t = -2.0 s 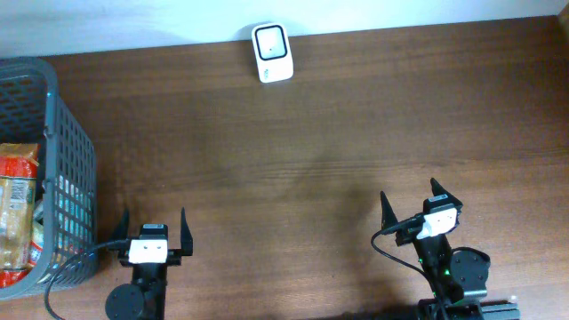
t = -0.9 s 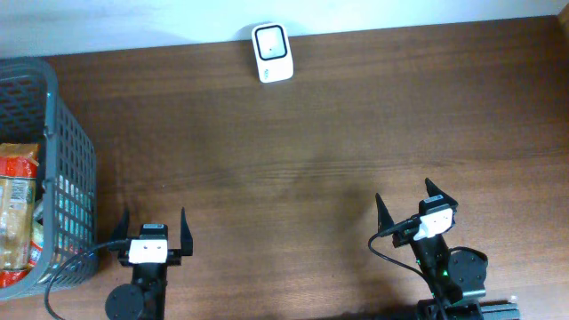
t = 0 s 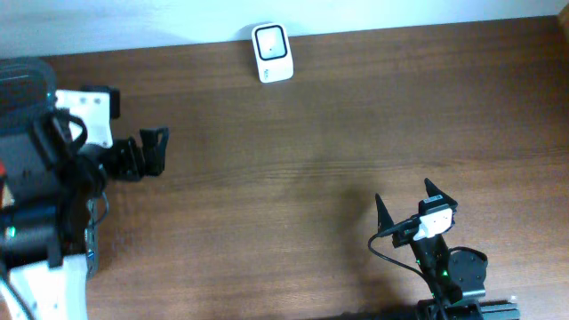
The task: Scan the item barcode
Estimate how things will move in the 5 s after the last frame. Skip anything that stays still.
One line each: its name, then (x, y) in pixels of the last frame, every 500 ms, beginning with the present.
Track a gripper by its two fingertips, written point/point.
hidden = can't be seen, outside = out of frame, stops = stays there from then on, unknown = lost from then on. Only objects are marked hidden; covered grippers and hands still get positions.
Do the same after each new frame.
orange spaghetti packet: (15, 214) (15, 214) (15, 214) (4, 156) (149, 111) (190, 146) (230, 180) stops
yellow snack bag: hidden (23, 238) (23, 238) (23, 238) hidden hidden (23, 238) (61, 210) (238, 126) (280, 170) (280, 170)
robot's left gripper: (123, 118)/(177, 123) outside (17, 189)/(42, 183) outside (227, 144)/(232, 143) outside (30, 246)/(59, 212) outside (271, 148)/(271, 148) (176, 70)/(222, 63) (20, 186)/(39, 159)

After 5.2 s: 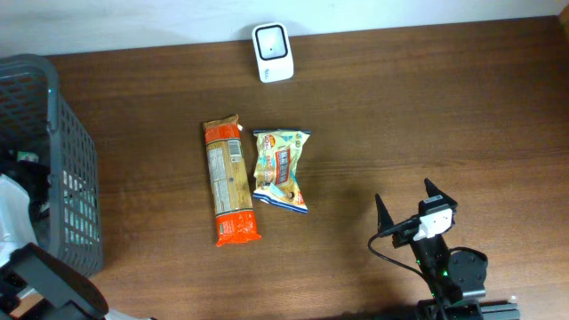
white tube with tan cap: hidden hidden hidden (4, 140) (161, 167) (201, 182) stops
mint green wipes pouch: hidden hidden hidden hidden hidden hidden hidden hidden (82, 130) (292, 138) (334, 150)
small teal tissue pack: (18, 164) hidden hidden (31, 153) stops
robot's left gripper: (43, 195)/(56, 168) (46, 205)/(60, 170) (53, 177)/(64, 147) (6, 111)/(6, 110) (199, 153)/(200, 153) (202, 148)/(240, 151) outside/(5, 122) (82, 204)/(85, 200) (74, 114)/(74, 114) (336, 148)/(336, 148) (41, 60)/(79, 41)

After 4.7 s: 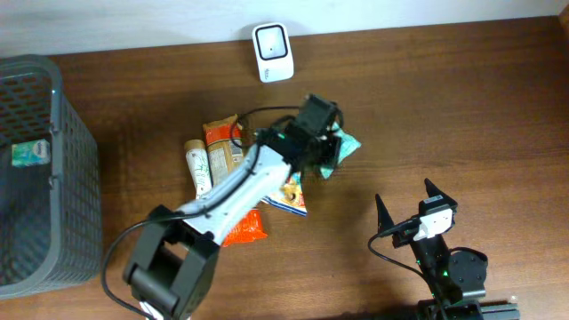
small teal tissue pack: (31, 153) (31, 153) (31, 153) hidden (29, 158) (73, 128) (117, 98) (168, 85) (250, 140) (332, 195) (332, 195)
robot's left gripper: (326, 147)/(349, 152) outside/(23, 103) (32, 148)/(55, 126) (54, 153)/(54, 153) (20, 159)/(31, 145) (49, 174)/(64, 154) (57, 158)/(57, 158) (248, 111)/(249, 111) (295, 139)/(324, 144) (30, 100)/(91, 88) (31, 103)/(92, 91)

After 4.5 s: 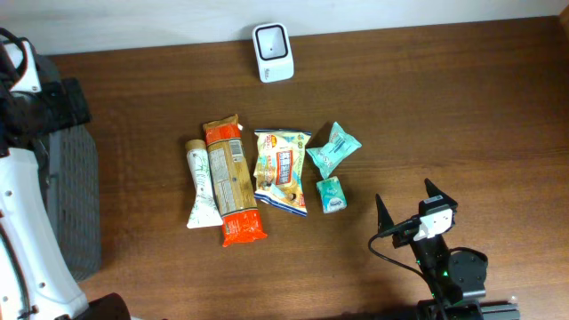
robot's right gripper: (385, 199)/(431, 187) (385, 199)/(431, 187) (380, 202)/(424, 187) (371, 172)/(411, 154) (352, 140)/(376, 156) (334, 150)/(353, 154) (338, 160)/(359, 153) (339, 166)/(350, 157) (358, 132)/(358, 132) (371, 150)/(379, 152) (323, 122)/(338, 117)

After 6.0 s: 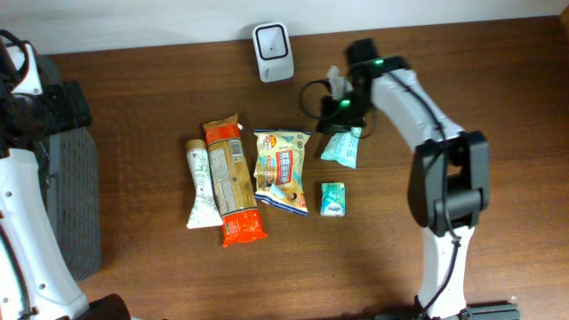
mint green wipes pouch: (343, 145) (347, 142) (350, 142) (347, 138) (340, 133) (344, 128) (348, 129) (344, 113) (314, 89) hidden hidden
robot's right gripper: (326, 129)/(329, 129) (340, 151)/(341, 151) (404, 116)/(411, 121) (357, 150)/(367, 157) (358, 136)/(368, 143) (369, 139)/(369, 139) (375, 134)/(375, 134) (377, 116)/(377, 116) (342, 88)/(342, 88) (310, 22)/(310, 22) outside

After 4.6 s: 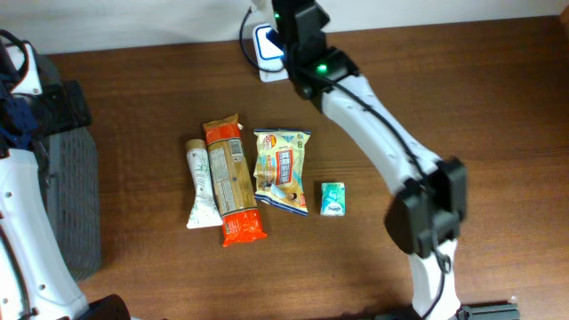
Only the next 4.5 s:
mint green wipes pouch: hidden (370, 59) (367, 61) (367, 59) (371, 60) (371, 59) (478, 173) (516, 219) stops
small teal tissue pack: (333, 199) (333, 199) (333, 199) (333, 199) (333, 199) (333, 199) (333, 199) (333, 199) (343, 184) (341, 171)
robot's right gripper: outside outside (382, 23)/(418, 28) (384, 77)/(396, 78) (406, 58)/(406, 58) (379, 66)/(395, 68) (461, 140)/(498, 158) (332, 186)/(358, 183) (350, 181)/(367, 174) (346, 196)/(350, 197)

